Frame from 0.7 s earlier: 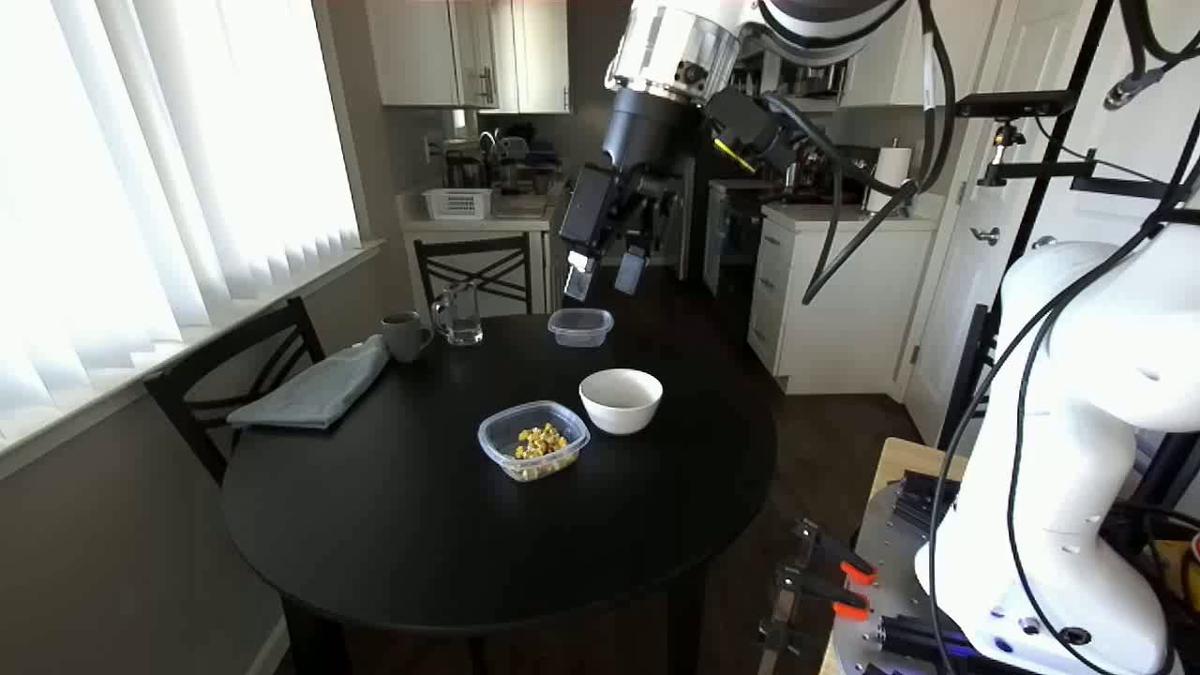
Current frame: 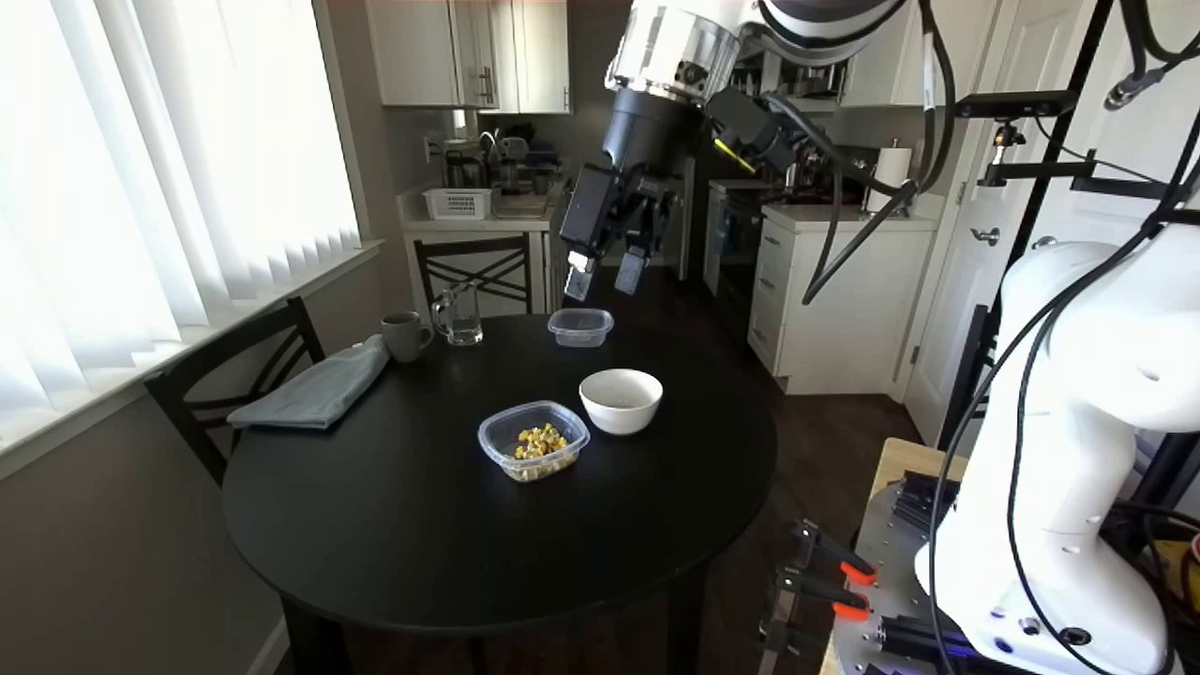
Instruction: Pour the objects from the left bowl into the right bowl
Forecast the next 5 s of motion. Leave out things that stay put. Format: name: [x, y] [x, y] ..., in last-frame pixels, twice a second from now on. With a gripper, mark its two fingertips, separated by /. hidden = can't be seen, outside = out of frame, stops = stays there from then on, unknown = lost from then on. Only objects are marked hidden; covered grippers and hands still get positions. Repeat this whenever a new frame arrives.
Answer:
gripper: [624, 291]/[578, 297] [620, 254]/[572, 257] [613, 268]/[564, 279] [618, 347]/[569, 365] [616, 346]/[568, 363] [598, 359]/[550, 373] [579, 377]/[534, 388] [582, 398]/[539, 411] [582, 417]/[540, 433] [580, 425]/[543, 439] [569, 431]/[553, 436]

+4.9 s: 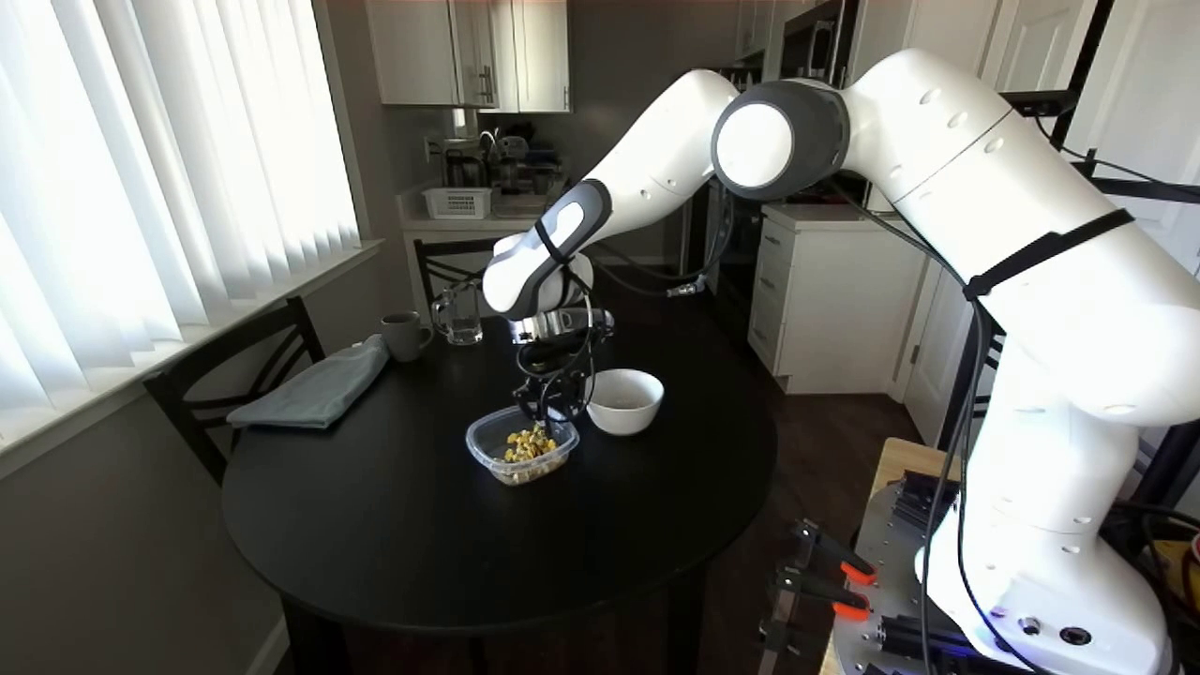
clear plastic food container: [521, 444] [516, 439] [511, 434] [518, 409] [527, 382] [541, 357] [573, 340] [605, 326] [639, 323] [662, 319] [666, 323]
yellow food pieces: [529, 452] [523, 447] [518, 441] [521, 418] [525, 392] [536, 368] [570, 350] [605, 335] [639, 332] [656, 333] [651, 345]
gripper: [572, 428]/[550, 437] [561, 431]/[555, 433] [554, 421]/[552, 421] [552, 404]/[550, 404] [562, 372]/[560, 372] [582, 351]/[579, 351] [608, 335]/[606, 335] [641, 321]/[639, 322] [669, 317]/[667, 317] [689, 305]/[686, 306] [686, 302]/[684, 303]

